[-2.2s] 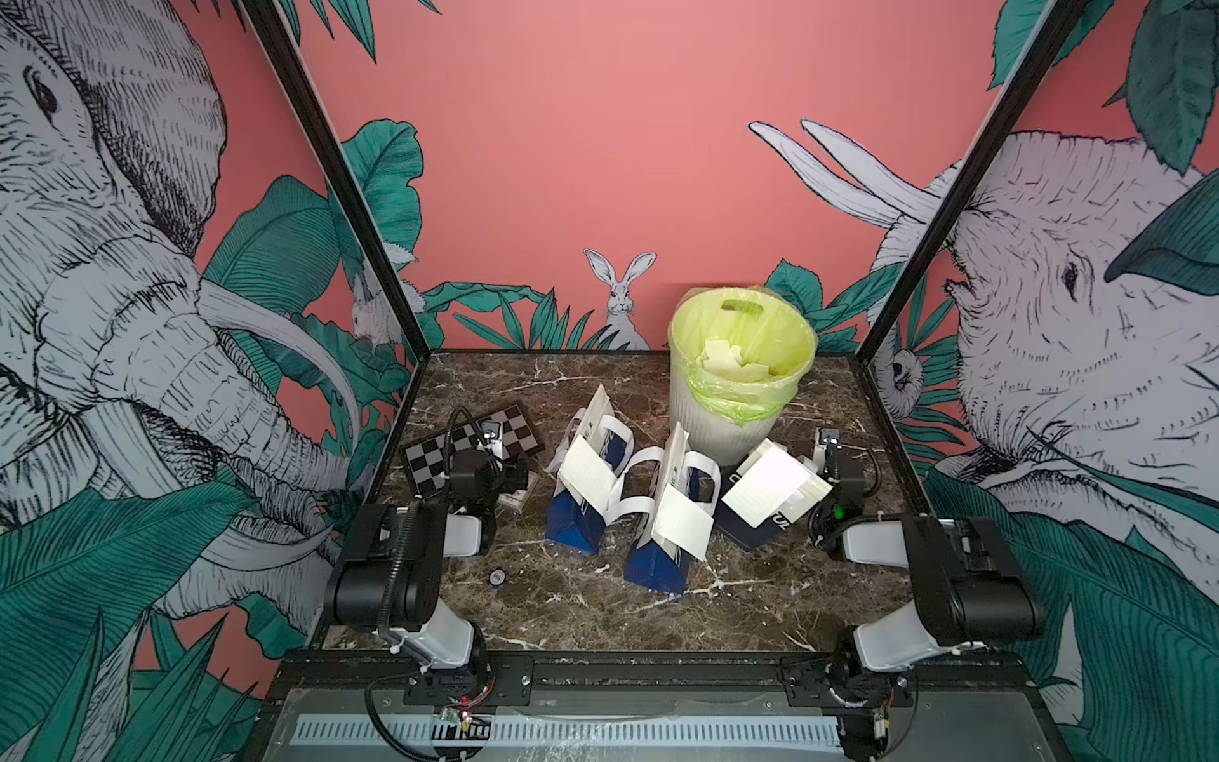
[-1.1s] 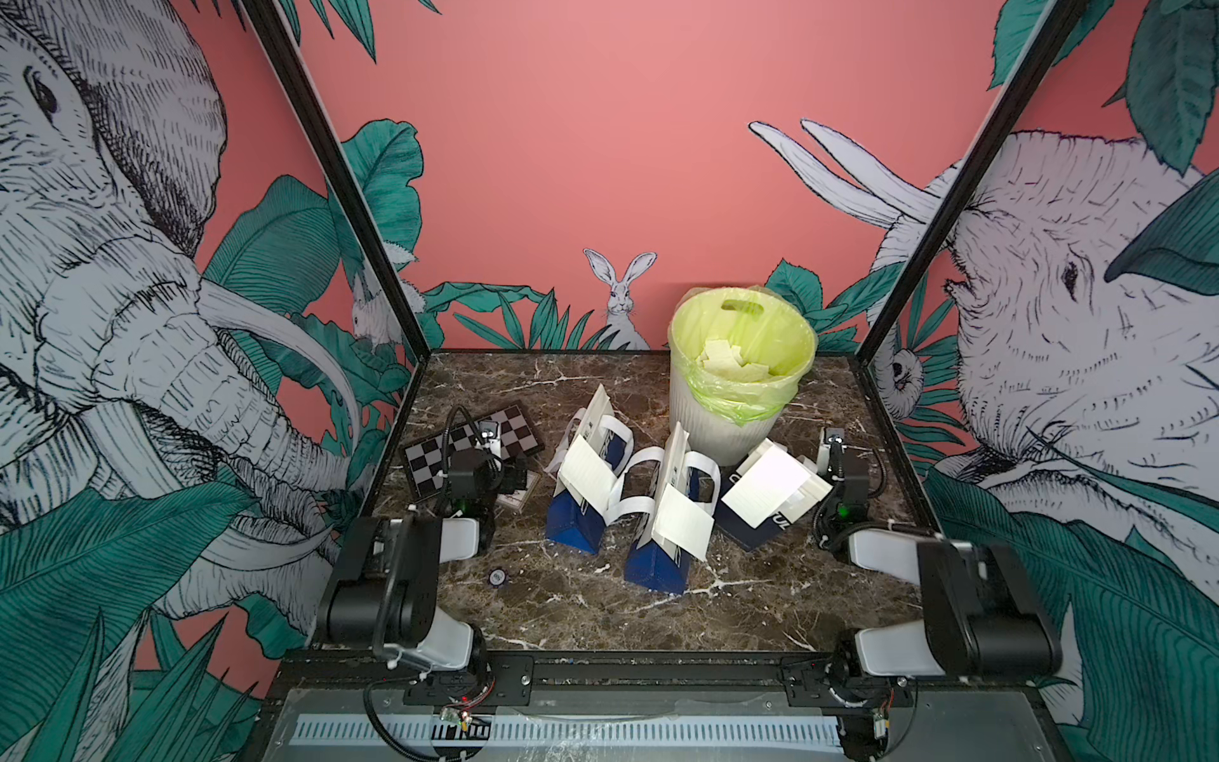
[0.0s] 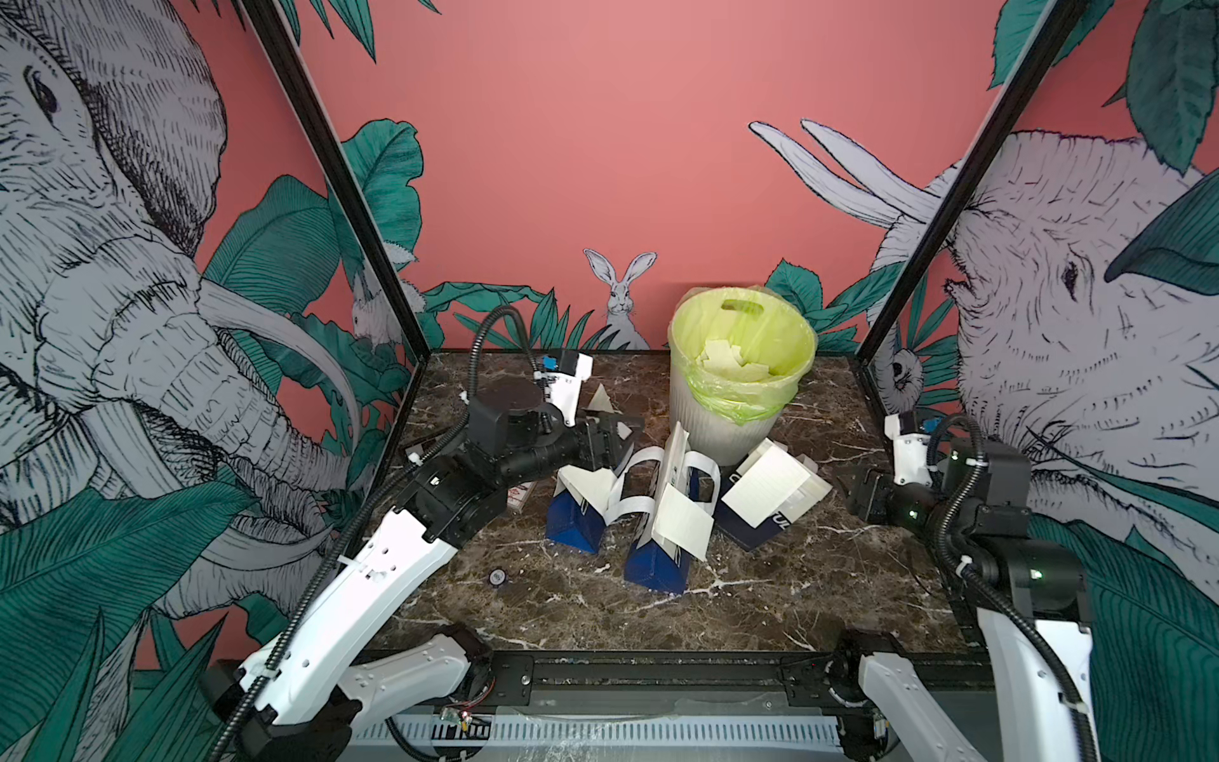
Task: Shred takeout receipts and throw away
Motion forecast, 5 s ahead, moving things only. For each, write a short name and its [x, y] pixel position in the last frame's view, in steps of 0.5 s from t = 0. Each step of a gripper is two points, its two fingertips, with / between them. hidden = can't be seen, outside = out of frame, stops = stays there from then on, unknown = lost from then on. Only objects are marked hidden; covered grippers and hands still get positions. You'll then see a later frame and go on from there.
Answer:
cream paper receipt: [766, 486] [765, 483] [764, 479] [767, 475] [763, 487] [760, 486] [761, 481] [767, 473] [767, 463] stops
robot's left gripper: [614, 419]/[646, 424] [680, 463]/[710, 465] [688, 471]/[718, 471] [689, 470]/[718, 471] [690, 471]/[720, 471] [692, 470]/[722, 470] [704, 455]/[735, 466] [731, 454]/[758, 494] [744, 439]/[764, 499] [743, 422]/[762, 480] [742, 435]/[755, 492]
robot's right gripper: [833, 473]/[862, 476] [811, 484]/[834, 485] [801, 482]/[816, 481] [806, 481]/[833, 475] [791, 468]/[811, 456] [787, 477]/[804, 465] [792, 470]/[793, 470] [801, 473]/[802, 473] [795, 463]/[796, 464] stops

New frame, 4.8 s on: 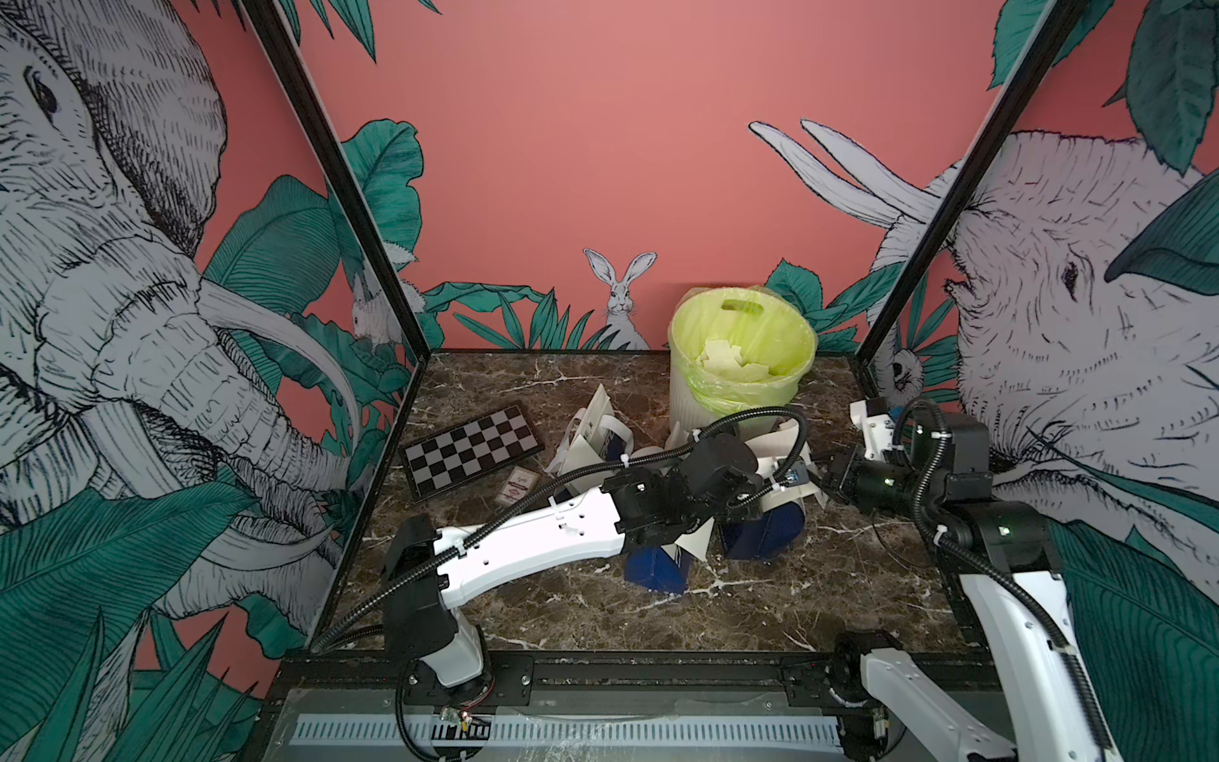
cream paper receipt: [764, 459] [764, 461] [762, 461] [762, 461] [762, 459] [764, 455] [764, 453] [760, 457] [744, 441] [717, 414] [700, 396]
robot's left gripper: [741, 430]/[756, 486] [743, 429]/[758, 487] [747, 435]/[761, 496] [753, 433]/[768, 491] [749, 424]/[766, 477] [756, 433]/[765, 464] [765, 440]/[767, 445] [759, 418]/[759, 418] [759, 410]/[759, 411] [739, 406]/[739, 407] [724, 396]/[724, 397]
robot's right gripper: [795, 461]/[796, 462] [794, 462]/[795, 463] [793, 464]/[794, 465] [792, 461]/[793, 462] [791, 462]/[792, 462] [791, 463]/[791, 464] [791, 463]/[791, 464] [791, 472]/[791, 473] [791, 473]/[802, 480] [810, 441]/[837, 423] [782, 385]/[799, 355]

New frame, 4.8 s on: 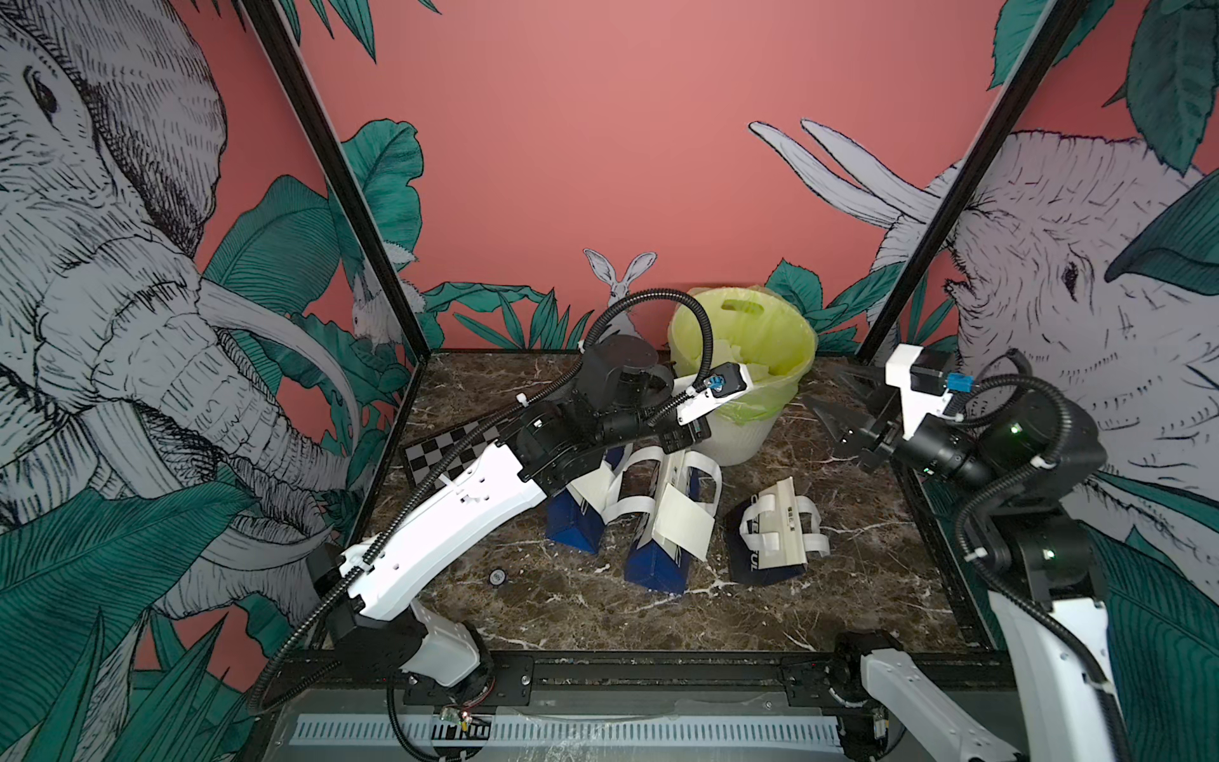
cream paper receipt: [699, 396] [703, 395] [706, 394] [707, 394] [716, 401] [722, 403] [721, 396] [722, 390] stops
robot's left gripper: [727, 398]/[727, 399] [727, 394]/[728, 395] [724, 390]/[725, 391] [725, 395]/[725, 396] [724, 389]/[729, 405] [697, 351]/[710, 381] [699, 355]/[710, 389] [700, 353]/[712, 388] [711, 367]/[716, 386] stops
robot's right gripper: [801, 394]/[822, 366] [755, 379]/[766, 353] [749, 404]/[762, 367] [739, 408]/[749, 376] [738, 391]/[739, 389] [751, 401]/[751, 400] [759, 390]/[759, 389] [759, 393]/[760, 392] [765, 382]/[765, 380] stops

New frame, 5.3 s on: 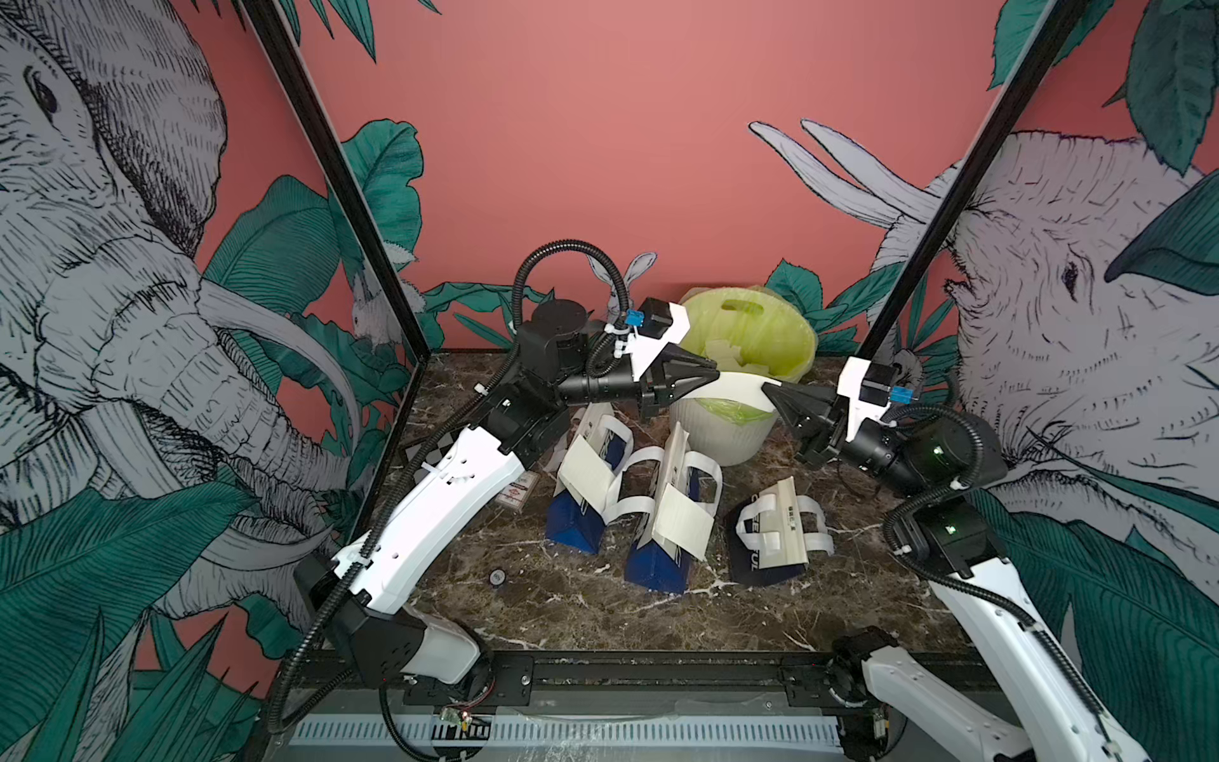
cream paper receipt: [728, 389] [723, 390] [714, 389] [712, 391] [710, 394] [709, 400] [709, 402] [706, 402] [703, 402] [699, 398] [704, 378]
robot's left gripper: [715, 366]/[717, 375] [715, 371]/[715, 371] [698, 375]/[699, 376] [703, 391]/[703, 392] [705, 394]/[705, 395] [704, 398]/[704, 399] [704, 399]/[705, 400] [705, 398]/[705, 399] [706, 395]/[706, 396] [709, 380]/[709, 381] [678, 329]/[678, 330]
robot's right gripper: [763, 384]/[764, 383] [763, 386]/[764, 385] [758, 399]/[771, 371] [720, 407]/[724, 390] [711, 403]/[713, 391] [707, 405]/[712, 382] [708, 399]/[709, 392] [708, 404]/[709, 394] [709, 399]/[709, 397] [716, 388]/[717, 387] [725, 402]/[726, 401]

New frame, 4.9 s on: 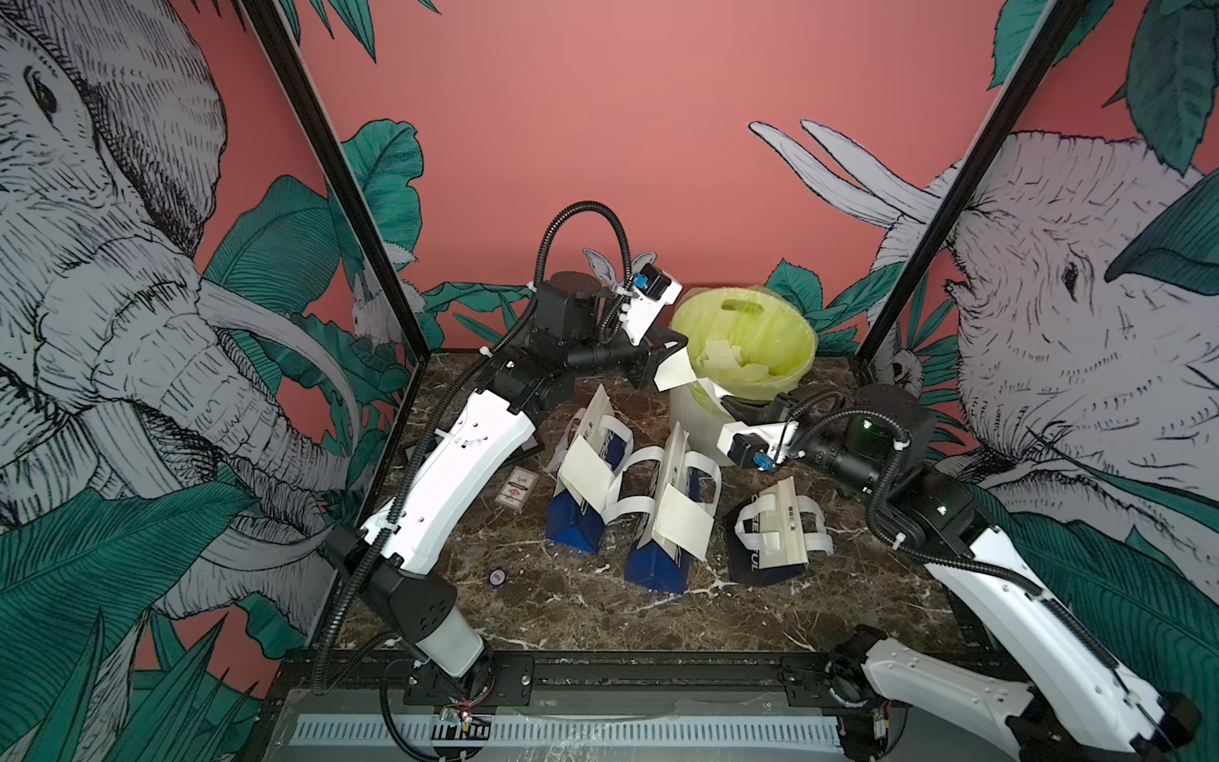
cream paper receipt: [693, 381] [747, 368] [739, 305] [743, 301] [732, 305] [733, 300] [727, 302] [723, 304] [722, 311] [722, 323] [723, 344]
robot's left gripper: [684, 339]/[684, 340] [647, 292]/[647, 292] [695, 278]/[695, 277] [707, 288]/[707, 288] [711, 281]/[711, 281] [711, 282]/[711, 280] [711, 280]/[712, 278] [712, 283]/[712, 280] [713, 282]/[713, 282] [721, 288]/[722, 288] [732, 315]/[732, 315]
robot's right gripper: [722, 401]/[723, 400] [759, 358]/[760, 357] [789, 285]/[790, 285] [784, 279]/[784, 280] [765, 284]/[766, 285] [767, 279]/[767, 279] [755, 285]/[755, 285] [748, 286]/[749, 287] [737, 291]/[737, 291] [763, 323]/[802, 307] [745, 359]/[779, 320]

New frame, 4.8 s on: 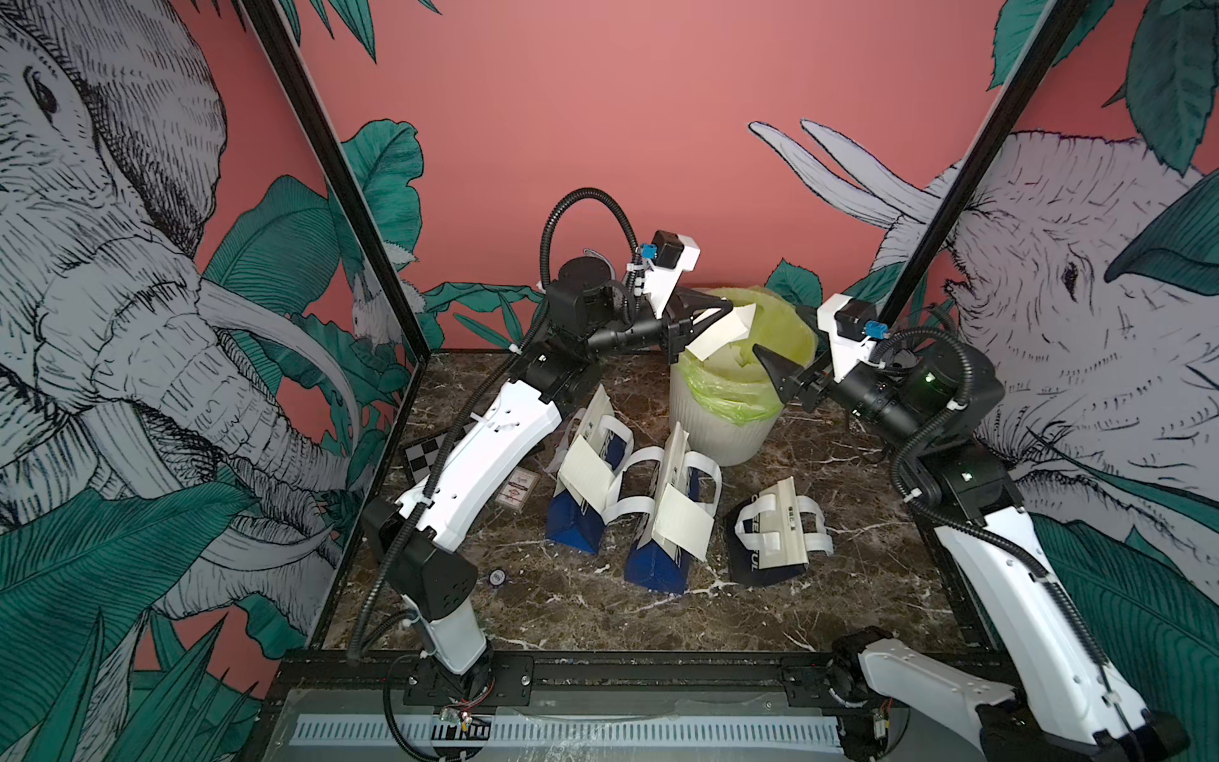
cream paper receipt: [722, 333] [724, 360] [725, 362] [724, 367] [728, 351] [708, 319] [719, 323] [725, 344] [724, 355] stops
robot's left gripper: [729, 304]/[729, 304] [738, 340]/[739, 341] [740, 343]/[741, 344] [739, 346]/[740, 346] [743, 323]/[743, 323] [707, 276]/[708, 277] [724, 282]/[725, 282] [713, 296]/[733, 302] [697, 291]/[721, 298] [655, 382]/[679, 394] [647, 443]/[672, 453]
robot's right gripper: [755, 347]/[794, 310] [740, 359]/[771, 315] [727, 367]/[744, 337] [734, 361]/[739, 351] [740, 338]/[741, 337] [736, 369]/[737, 367] [766, 329]/[768, 328] [745, 330]/[769, 321] [758, 335]/[787, 330] [734, 401]/[758, 399] [716, 462]/[736, 464]

